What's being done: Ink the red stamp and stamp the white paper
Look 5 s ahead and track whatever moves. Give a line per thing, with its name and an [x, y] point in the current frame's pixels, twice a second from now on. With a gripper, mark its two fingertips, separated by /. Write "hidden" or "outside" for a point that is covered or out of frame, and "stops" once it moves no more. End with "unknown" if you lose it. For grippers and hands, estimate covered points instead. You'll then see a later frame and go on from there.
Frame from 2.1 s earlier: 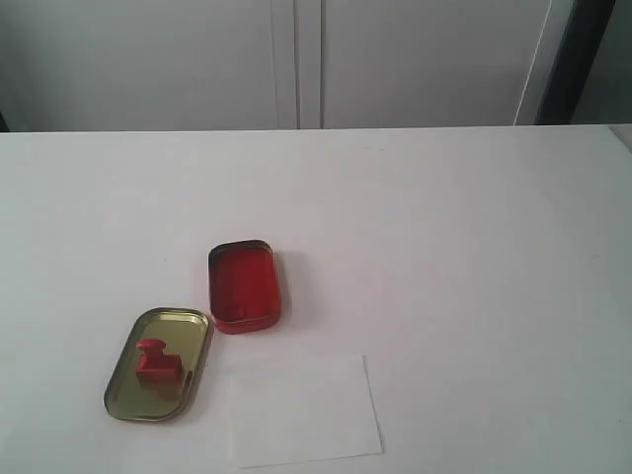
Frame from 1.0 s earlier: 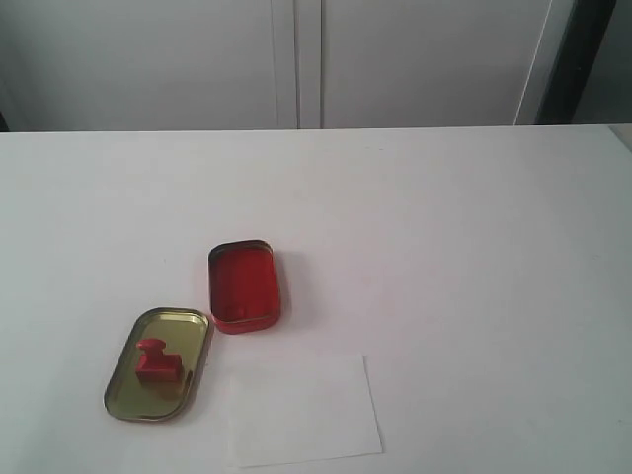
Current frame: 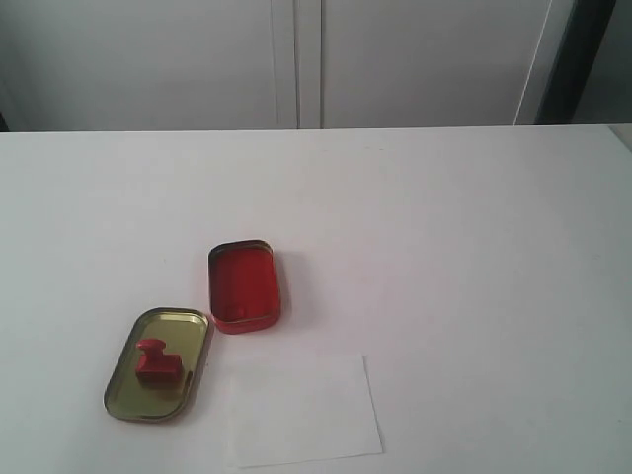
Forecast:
robot's left gripper: outside outside outside outside outside [79, 255]/[82, 256] [123, 272]/[123, 275] [139, 277]/[139, 281] [146, 298]/[145, 301] [144, 329]/[143, 332] [150, 327]/[149, 331]

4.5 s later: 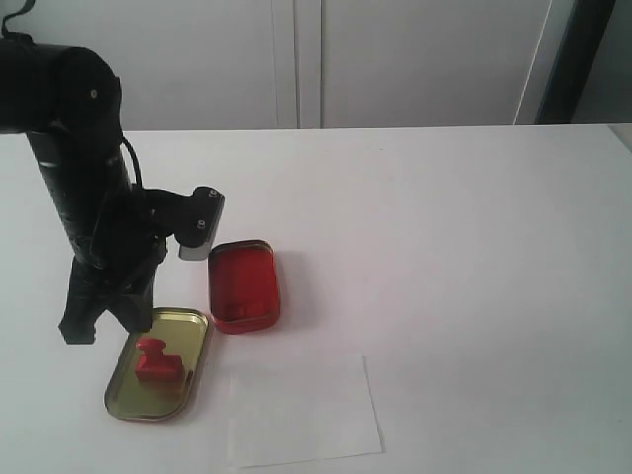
red stamp: [157, 362] [157, 362] [157, 362] [157, 362] [157, 362] [157, 362] [156, 362] [155, 362] [154, 355] [150, 337] [150, 320]
robot's left gripper: [144, 329]/[143, 332] [150, 327]/[149, 331] [150, 339]/[149, 342] [155, 327]/[149, 354] [159, 319]/[152, 357] [166, 332]/[160, 369] [169, 333]/[163, 370] [166, 357]/[163, 373] [163, 349]/[160, 365] [160, 328]/[157, 345] [158, 313]/[155, 329]

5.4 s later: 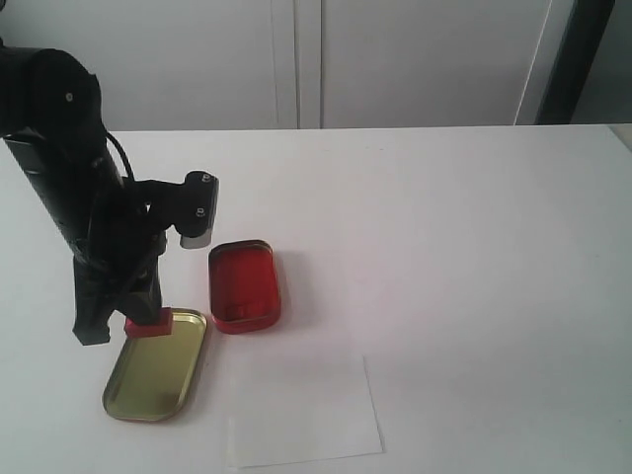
red stamp: [148, 316] [151, 301] [151, 300] [158, 289] [175, 278] [223, 268] [242, 272] [243, 279] [243, 279] [240, 277] [236, 275]
robot's left gripper: [154, 312]/[152, 328] [158, 295]/[156, 310] [157, 295]/[156, 311] [155, 298]/[154, 313] [182, 276]/[182, 291] [235, 253]/[238, 266] [253, 268]/[256, 280] [253, 284]/[256, 296] [249, 289]/[251, 301] [249, 285]/[252, 296] [239, 285]/[241, 297]

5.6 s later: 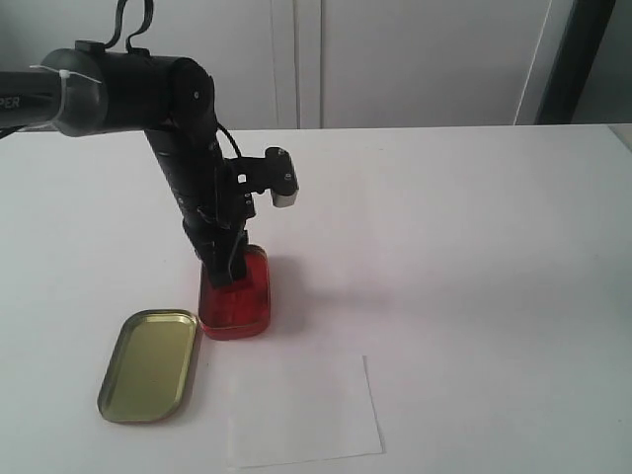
red stamp: [231, 273] [229, 265] [264, 266] [248, 303] [257, 354] [281, 385] [284, 392] [281, 398] [281, 398] [281, 398] [288, 396]
robot's left gripper: [243, 273]/[246, 285] [241, 265]/[244, 277] [276, 259]/[278, 272] [255, 302]/[257, 319] [264, 350]/[266, 369] [291, 384]/[294, 404] [294, 387]/[297, 406] [290, 404]/[293, 423] [288, 414]/[291, 432] [289, 414]/[292, 433] [297, 411]/[300, 430]

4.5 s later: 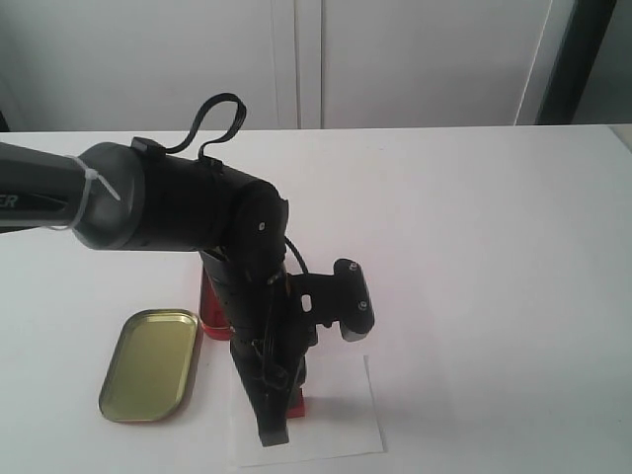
red stamp: [281, 398] [288, 396] [288, 396] [288, 396] [288, 393] [284, 374] [277, 333] [257, 266] [275, 247] [292, 228] [309, 258]
robot's left gripper: [289, 414]/[292, 433] [297, 411]/[300, 430] [297, 411]/[300, 430] [298, 408]/[301, 426] [296, 394]/[298, 412] [297, 375]/[299, 394] [292, 338]/[296, 357] [243, 259]/[252, 271] [225, 247]/[234, 256] [291, 224]/[303, 227] [346, 257]/[359, 257]

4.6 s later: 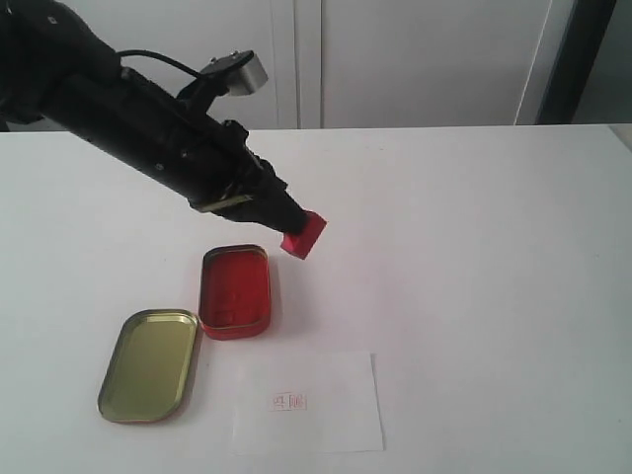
red stamp: [297, 231] [311, 262] [325, 293] [336, 320] [330, 319] [323, 318] [315, 316] stops
robot's left gripper: [297, 228]/[308, 229] [355, 262]/[368, 262] [356, 300]/[368, 300] [344, 323]/[357, 322] [338, 321]/[354, 320] [328, 318]/[363, 317] [293, 287]/[326, 295] [297, 289]/[299, 290] [235, 255]/[238, 256] [154, 237]/[158, 238] [127, 235]/[130, 236]

